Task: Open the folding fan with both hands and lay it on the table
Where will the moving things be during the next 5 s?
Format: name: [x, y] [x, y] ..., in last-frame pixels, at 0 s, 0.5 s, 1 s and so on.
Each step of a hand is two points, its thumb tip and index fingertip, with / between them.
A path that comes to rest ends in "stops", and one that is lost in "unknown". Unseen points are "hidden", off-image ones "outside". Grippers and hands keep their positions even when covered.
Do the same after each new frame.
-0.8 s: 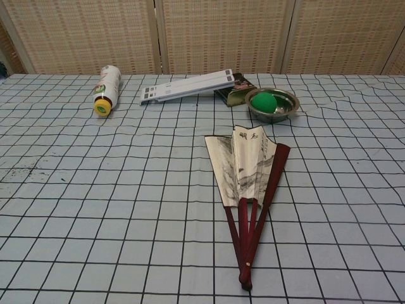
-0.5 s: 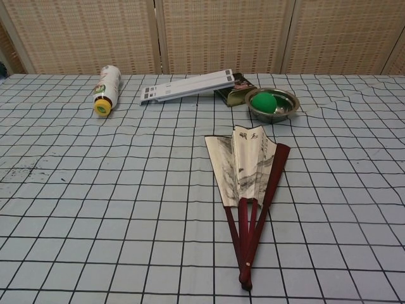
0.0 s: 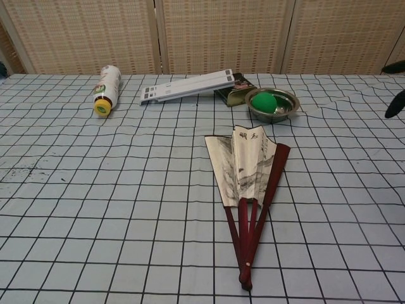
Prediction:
paper folding fan with dark red ribs: [247, 187] [247, 187] [242, 188] [236, 189] [229, 176] [211, 119] [178, 82] [139, 63] [92, 68] [75, 68] [88, 61]
right robot hand: [404, 152]/[387, 117] [330, 178]/[312, 150] [281, 192]/[263, 169] [263, 183]/[250, 176] [253, 145]/[243, 150] [240, 59]/[224, 62] [208, 22]/[195, 23] [172, 0]/[161, 0] [129, 1]/[120, 0] [116, 1]/[108, 0] outside
left robot hand: outside outside outside outside outside outside outside [30, 142]/[28, 95] [68, 130]/[59, 98] [64, 116]/[48, 106] [40, 112]/[29, 105]

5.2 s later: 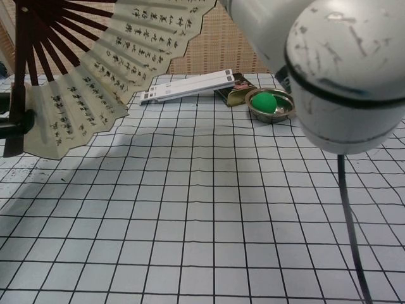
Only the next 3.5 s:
paper folding fan with dark red ribs: [95, 57] [92, 56] [109, 128] [104, 175] [100, 186] [96, 189] [100, 185] [110, 171]
right robot hand: outside outside [252, 11]/[232, 15] [292, 73]/[268, 58] [346, 146]/[318, 68] [394, 155]/[362, 75] [404, 152]/[376, 70] outside
left robot hand: [31, 112]/[23, 103] [22, 117]/[24, 105] [16, 134]/[31, 116] [4, 151]/[24, 122] [0, 174]/[23, 153] [0, 181]/[28, 163] [2, 176]/[34, 155] outside

